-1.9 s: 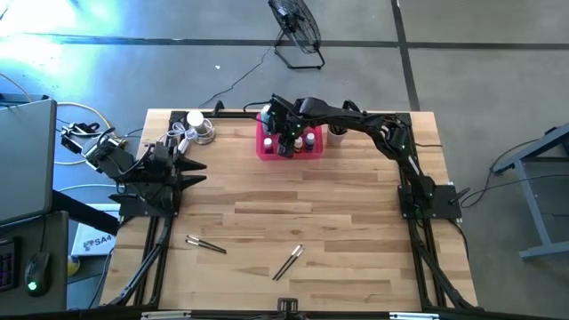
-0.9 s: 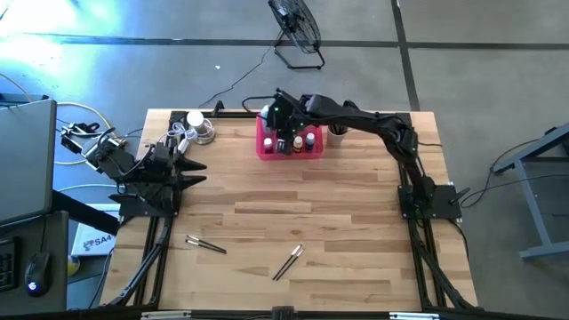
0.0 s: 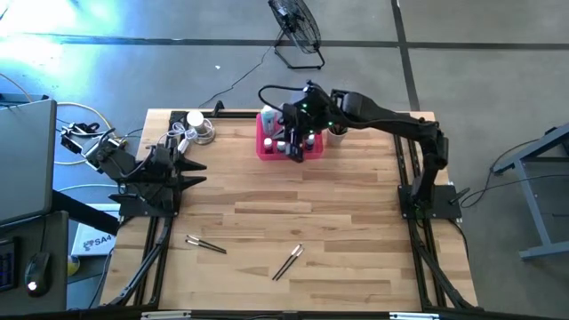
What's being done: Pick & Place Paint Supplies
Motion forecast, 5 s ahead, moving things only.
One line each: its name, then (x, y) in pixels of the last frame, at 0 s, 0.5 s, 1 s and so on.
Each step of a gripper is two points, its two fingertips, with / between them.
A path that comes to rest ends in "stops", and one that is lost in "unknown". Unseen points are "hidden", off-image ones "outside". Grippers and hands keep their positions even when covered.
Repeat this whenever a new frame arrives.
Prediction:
robot's left gripper: (207, 168)/(207, 178) (207, 168)/(207, 178) (207, 162)/(208, 172) (208, 174)/(206, 184) (209, 180)/(206, 190) (211, 192)/(207, 202) (208, 208)/(209, 212) (201, 229)/(201, 229) (197, 247)/(197, 247) (194, 252)/(194, 252) (190, 257)/(190, 257)
robot's right gripper: (275, 139)/(275, 139) (261, 153)/(261, 153) (284, 145)/(284, 145) (312, 162)/(312, 162) (317, 168)/(317, 168) (317, 169)/(317, 169) stops

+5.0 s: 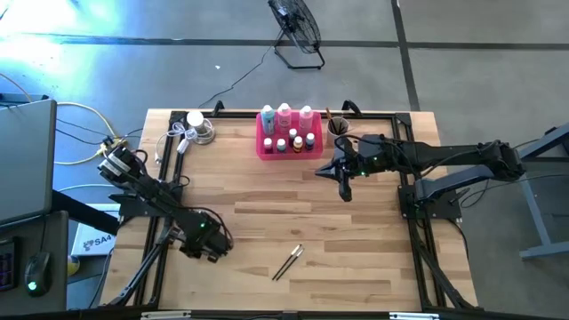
thin black paintbrush: hidden hidden hidden hidden hidden (254, 192) (262, 186) stops
robot's left gripper: (190, 257)/(190, 257) (189, 246)/(189, 246) (201, 243)/(201, 243) (213, 235)/(213, 235) (229, 221)/(229, 221) (224, 229)/(224, 229) (232, 228)/(232, 228) (238, 213)/(238, 213) (224, 207)/(224, 207) (214, 200)/(214, 200) (228, 192)/(228, 192)
robot's right gripper: (315, 173)/(315, 173) (315, 173)/(315, 173) (316, 165)/(316, 165) (316, 167)/(316, 167) (316, 167)/(316, 167) (317, 170)/(317, 170) (311, 188)/(311, 188) (308, 185)/(308, 185) (300, 168)/(300, 168) (299, 156)/(299, 156) (300, 152)/(300, 152)

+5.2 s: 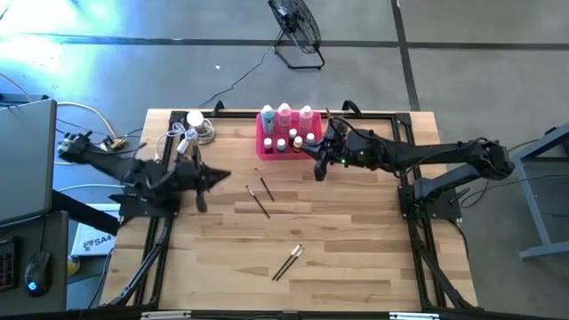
robot's left gripper: (231, 174)/(231, 174) (200, 155)/(200, 155) (198, 157)/(198, 157) (198, 157)/(198, 157) (199, 156)/(199, 156) (217, 166)/(217, 166) (223, 180)/(223, 180) (224, 179)/(224, 179) (226, 179)/(226, 179) (228, 190)/(228, 190) (223, 185)/(223, 185)
robot's right gripper: (301, 147)/(301, 147) (300, 144)/(300, 144) (286, 154)/(286, 154) (278, 174)/(278, 174) (275, 159)/(275, 159) (275, 154)/(275, 154) (275, 154)/(275, 154) (273, 170)/(273, 170) (274, 176)/(274, 175) (270, 195)/(270, 195) (256, 197)/(256, 197)

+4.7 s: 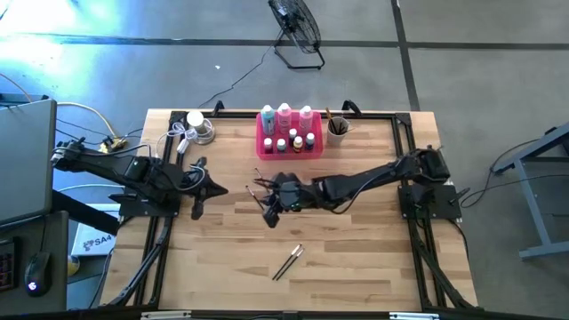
thin black paintbrush: (264, 185) (264, 185) (264, 185) (264, 185) (264, 185) (264, 185) (270, 187) (283, 193) (297, 199) stops
robot's left gripper: (227, 192)/(227, 192) (216, 180)/(216, 180) (206, 174)/(206, 174) stops
robot's right gripper: (261, 199)/(261, 199) (260, 191)/(260, 191) (259, 185)/(259, 185) (259, 183)/(259, 183) (255, 186)/(260, 182) (260, 191)/(265, 187) (270, 194)/(272, 191) (285, 205)/(285, 204) (308, 201)/(309, 200) (305, 203)/(307, 199) (301, 208)/(305, 201)

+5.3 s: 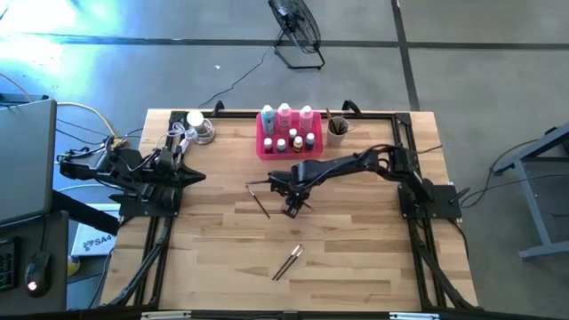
robot's right gripper: (295, 204)/(299, 198) (283, 195)/(286, 190) (277, 191)/(281, 185) (276, 190)/(279, 185) (277, 187)/(278, 186) (275, 188)/(275, 188) (273, 191)/(273, 191) (274, 188)/(274, 188) (281, 182)/(281, 182) stops

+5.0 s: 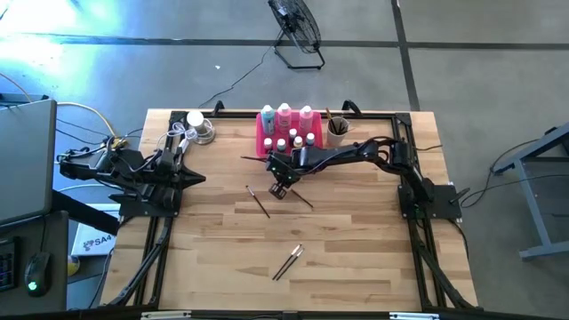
thin black paintbrush: (300, 196) (300, 196) (300, 196) (300, 193) (300, 191) (301, 181) (302, 167) (303, 158) hidden hidden (338, 116)
robot's right gripper: (281, 181)/(281, 181) (279, 182)/(281, 179) (280, 185)/(285, 178) (280, 187)/(284, 180) (280, 183)/(281, 182) (281, 183)/(281, 183) (276, 169)/(276, 169) (294, 115)/(294, 115) (332, 88)/(332, 88) (338, 99)/(338, 99) (321, 82)/(321, 82)

